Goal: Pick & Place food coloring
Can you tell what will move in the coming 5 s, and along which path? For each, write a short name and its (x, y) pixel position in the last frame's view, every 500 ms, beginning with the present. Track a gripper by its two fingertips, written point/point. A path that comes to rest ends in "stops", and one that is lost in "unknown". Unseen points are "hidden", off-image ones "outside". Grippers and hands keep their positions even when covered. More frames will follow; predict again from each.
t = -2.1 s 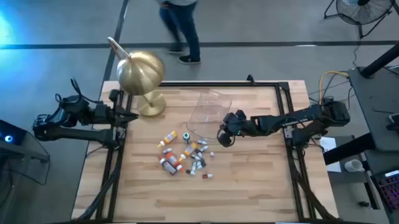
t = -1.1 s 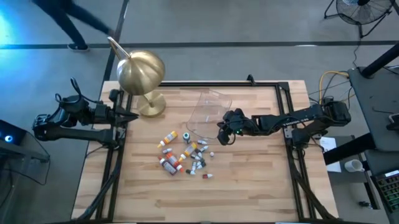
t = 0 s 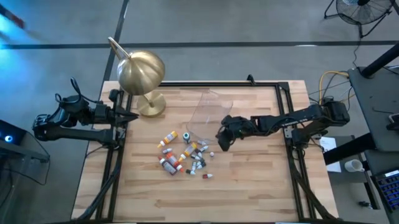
clear plastic container: (210, 116) (217, 127) (218, 128) (217, 127) (210, 120) (208, 113) stops
robot's right gripper: (216, 138)/(216, 138) (212, 128)/(212, 128) (209, 137)/(209, 136) (237, 156)/(241, 150) (228, 132)/(232, 129) (225, 137)/(228, 133) (220, 162)/(222, 155) (211, 162)/(213, 155) (223, 156)/(224, 149) (228, 154)/(231, 148) (233, 148)/(236, 143)

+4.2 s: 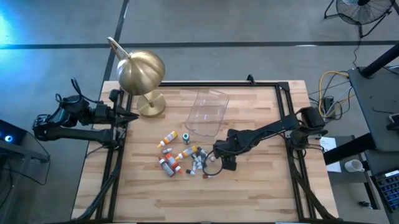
robot's left gripper: (148, 118)/(148, 118) (147, 116)/(147, 116) (148, 116)/(148, 116) (163, 132)/(163, 132) (168, 141)/(169, 143) (177, 138)/(178, 142) (182, 137)/(184, 141) (185, 133)/(187, 138) (183, 133)/(186, 138) stops
robot's right gripper: (226, 155)/(228, 148) (228, 153)/(231, 147) (236, 145)/(239, 141) (240, 138)/(243, 134) (238, 138)/(243, 132) (245, 142)/(252, 135) (247, 138)/(253, 130) (247, 137)/(253, 129) stops

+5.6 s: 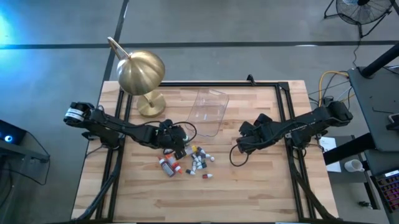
green food coloring bottle: (186, 139) (186, 139) (187, 139) (188, 136) (192, 121) (198, 123) (203, 124) (205, 124) (205, 124) (204, 122) (204, 119)
robot's left gripper: (183, 134)/(187, 142) (186, 134)/(189, 141) (187, 137)/(189, 141) (188, 134)/(189, 138) (193, 113)/(195, 117) (191, 118)/(193, 121) (190, 120)/(193, 124) (207, 111)/(209, 116) (211, 117)/(213, 122) (208, 120)/(210, 124) (208, 121)/(209, 124)
robot's right gripper: (247, 135)/(253, 127) (247, 135)/(253, 127) (247, 135)/(252, 127) (247, 134)/(252, 126) (247, 127)/(252, 120) (247, 126)/(253, 120) (247, 127)/(253, 121) stops

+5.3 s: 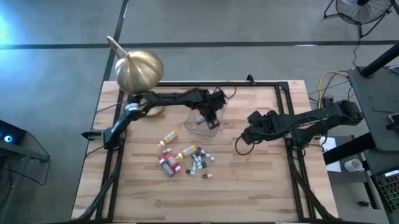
green food coloring bottle: (204, 116) (200, 117) (196, 117) (195, 119) (196, 118) (197, 115) stops
robot's left gripper: (212, 113)/(213, 116) (216, 104)/(219, 107) (197, 110)/(200, 112) (193, 117)/(195, 119) (197, 119)/(199, 121) (197, 109)/(200, 111) (195, 111)/(198, 113) (194, 110)/(197, 113) (194, 110)/(197, 113) (192, 110)/(196, 113) (185, 109)/(190, 115)
robot's right gripper: (250, 126)/(256, 121) (253, 120)/(260, 115) stops

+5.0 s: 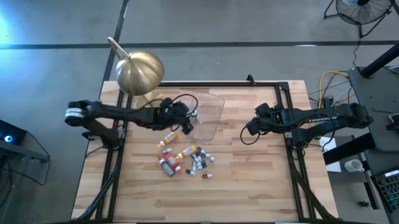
yellow food coloring bottle: (168, 139) (168, 139) (168, 139) (168, 139) hidden hidden hidden hidden (131, 172) stops
robot's left gripper: (185, 109)/(190, 115) (168, 138)/(171, 145) (160, 140)/(165, 145) (162, 140)/(166, 145) (165, 141)/(168, 144) (158, 138)/(160, 141) (133, 164)/(135, 167) (123, 174)/(126, 177) (127, 172)/(128, 176) (127, 168)/(130, 175) (158, 155)/(159, 162)

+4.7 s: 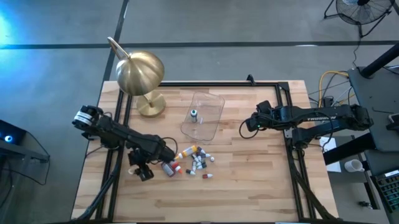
dark red food coloring bottle: (167, 167) (167, 167) (167, 167) (166, 168) (167, 167) (165, 165) (157, 158) (152, 162) (152, 173) (152, 184) (153, 194)
robot's left gripper: (132, 166)/(135, 173) (170, 151)/(169, 158) (175, 155)/(172, 162) (164, 157)/(160, 164) (164, 160)/(160, 166) (158, 161)/(157, 164) (154, 157)/(154, 160) (146, 165)/(148, 168) (146, 175)/(148, 178) (153, 188)/(155, 192) (147, 195)/(149, 199)
robot's right gripper: (254, 117)/(262, 114) (254, 117)/(262, 114) (254, 122)/(261, 119) (253, 122)/(260, 118) (254, 121)/(260, 117) (253, 121)/(260, 117) (252, 121)/(259, 118) (252, 125)/(259, 122) (252, 125)/(259, 122) (253, 130)/(259, 126) (256, 136)/(262, 132)

